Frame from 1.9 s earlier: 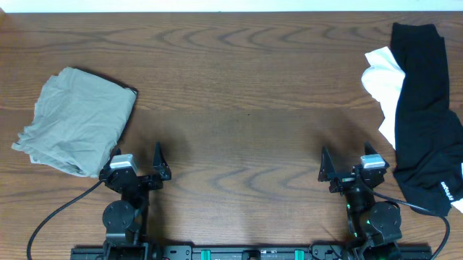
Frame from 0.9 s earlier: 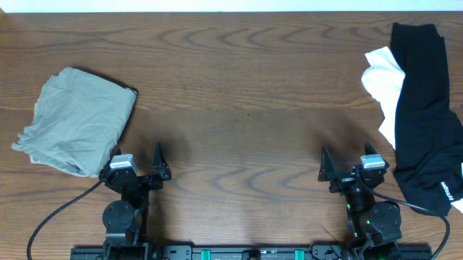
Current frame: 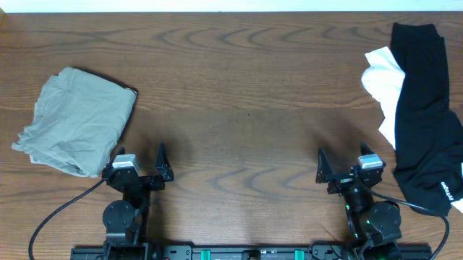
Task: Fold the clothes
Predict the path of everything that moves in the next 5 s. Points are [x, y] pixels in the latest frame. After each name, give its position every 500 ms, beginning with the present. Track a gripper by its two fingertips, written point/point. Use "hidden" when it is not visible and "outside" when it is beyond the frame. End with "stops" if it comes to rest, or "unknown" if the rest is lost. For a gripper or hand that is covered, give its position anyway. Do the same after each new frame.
black polo shirt: [427, 121] [427, 121] [427, 121] [427, 121] [427, 121] [427, 121] [421, 110] [352, 110] [321, 113] [315, 115] [313, 116]
white garment: [414, 121] [414, 121] [414, 121] [414, 121] [414, 121] [414, 121] [414, 121] [411, 130] [406, 135] stops
robot's left gripper: [123, 149]/[160, 145] [140, 149]/[175, 149] [132, 153]/[170, 149] [131, 153]/[170, 151] [131, 154]/[170, 152] [131, 154]/[170, 152] [131, 154]/[170, 152] [130, 154]/[170, 152] [130, 154]/[170, 152] [131, 153]/[171, 152] [154, 149]/[191, 151]
robot's right gripper: [321, 150]/[359, 144] [331, 147]/[372, 142] [314, 130]/[353, 120] [398, 148]/[428, 178] [410, 166]/[429, 199] [412, 185]/[412, 185] [399, 141]/[399, 141] [310, 107]/[310, 107] [265, 110]/[266, 108] [279, 102]/[312, 91] [311, 136]/[336, 136]

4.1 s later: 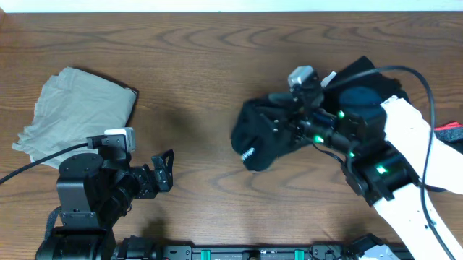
black polo shirt: [317, 114] [315, 115] [313, 117] [311, 118] [311, 118] [311, 118] [311, 118] [311, 118] [311, 118] [311, 118] [306, 116]
robot's left gripper: [130, 154]/[170, 152] [132, 152]/[172, 151] [159, 151]/[196, 154] [166, 150]/[204, 158] stops
robot's right gripper: [256, 111]/[268, 99] [297, 105]/[333, 99] [309, 142]/[333, 143] [301, 146]/[313, 148] [291, 136]/[292, 136] [303, 154]/[319, 161] [302, 153]/[311, 157] [302, 144]/[308, 147] [303, 148]/[310, 152] [301, 146]/[301, 146] [279, 124]/[279, 124]

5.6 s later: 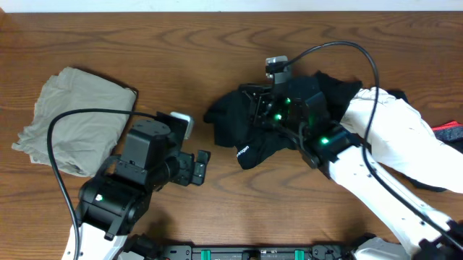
black polo shirt: [279, 116] [271, 118] [261, 120] [256, 121] [255, 121] [243, 126] [231, 131] [220, 136] [220, 136] [220, 136] [224, 139]
robot's left gripper: [171, 143]/[208, 155] [191, 130]/[227, 144] [190, 112]/[229, 121] [203, 116]/[234, 123] [214, 116]/[225, 118] [208, 120]/[209, 120] [155, 126]/[156, 126] [143, 125]/[144, 125] stops
robot's right gripper: [240, 89]/[240, 89] [223, 87]/[223, 87] [220, 86]/[220, 86] [220, 85]/[220, 85] [220, 84]/[220, 84] [220, 93]/[222, 93] [276, 106]/[291, 111] [274, 119]/[291, 119] [248, 142]/[265, 138] [241, 146]/[256, 142] [254, 154]/[254, 154]

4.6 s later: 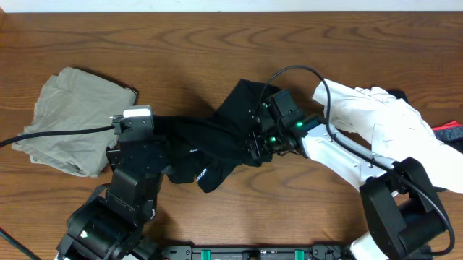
black polo shirt: [220, 136] [225, 139] [231, 143] [238, 147] stops
robot's left gripper: [143, 123]/[144, 123] [143, 123]/[144, 123] [143, 123]/[144, 123] [140, 121]/[141, 121] [137, 93]/[138, 93] [160, 111]/[161, 111] [166, 133]/[192, 139] [170, 150]/[195, 151] [169, 163]/[192, 161] [171, 171]/[191, 169] [180, 170]/[181, 170]
robot's right gripper: [243, 152]/[259, 148] [258, 155]/[258, 155] [321, 150]/[321, 150] [333, 148]/[343, 154] [330, 152]/[357, 162] [308, 131]/[337, 138] [300, 129]/[330, 132] [303, 131]/[333, 134] stops

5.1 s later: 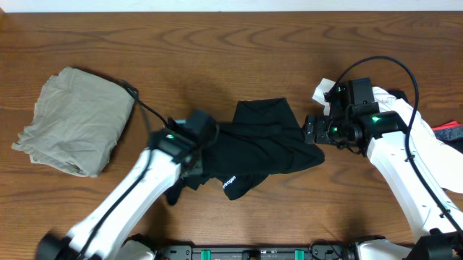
black polo shirt: [238, 150] [239, 152] [236, 155] [236, 155] [237, 155] [240, 153] [251, 143] [264, 142] [255, 158] [236, 172] [231, 151]
robot's left gripper: [178, 165]/[178, 165] [150, 164]/[151, 164] [142, 177]/[143, 177] [142, 177]/[143, 177] [142, 177]/[143, 177] [138, 168]/[139, 168] [134, 145]/[136, 145] [111, 146]/[113, 146] [91, 160]/[92, 160] [74, 145]/[76, 146] [56, 134]/[58, 135]
robot's right gripper: [303, 131]/[333, 134] [293, 105]/[321, 101] [261, 130]/[284, 117] [255, 138]/[272, 126] [264, 135]/[264, 135] [308, 86]/[308, 86] [375, 74]/[375, 74] [420, 85]/[420, 85] [431, 106]/[431, 106] [462, 115]/[462, 115] [460, 125]/[460, 125]

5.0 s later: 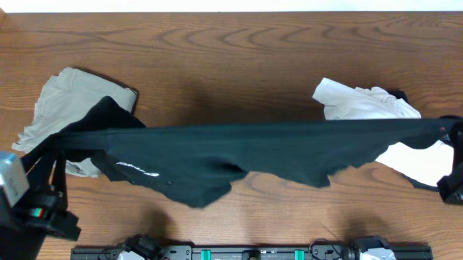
black polo shirt: [231, 151] [234, 171] [261, 128] [283, 96] [282, 105] [281, 107] [282, 107] [282, 107] [287, 106] [291, 105] [294, 105]
white garment: [397, 133] [397, 133] [397, 133] [397, 133] [397, 133] [397, 133] [398, 134] [400, 136] [410, 126] [420, 117] [428, 109]
robot's left gripper: [56, 134]/[58, 135] [47, 135]/[48, 135] [156, 51]/[157, 52] [191, 26]/[192, 26] [170, 17]/[186, 21] [191, 54]/[206, 58] [201, 59]/[215, 64] [201, 59]/[215, 64] [201, 61]/[215, 65] [201, 62]/[215, 66] [202, 72]/[216, 76]
robot's right gripper: [460, 125]/[460, 125] outside [440, 78]/[440, 78] [400, 54]/[400, 54] [389, 45]/[400, 49] [384, 77]/[401, 82] [378, 118]/[392, 124] [378, 128]/[389, 134] [406, 103]/[417, 113] [433, 108]/[441, 122] [425, 81]/[439, 95]

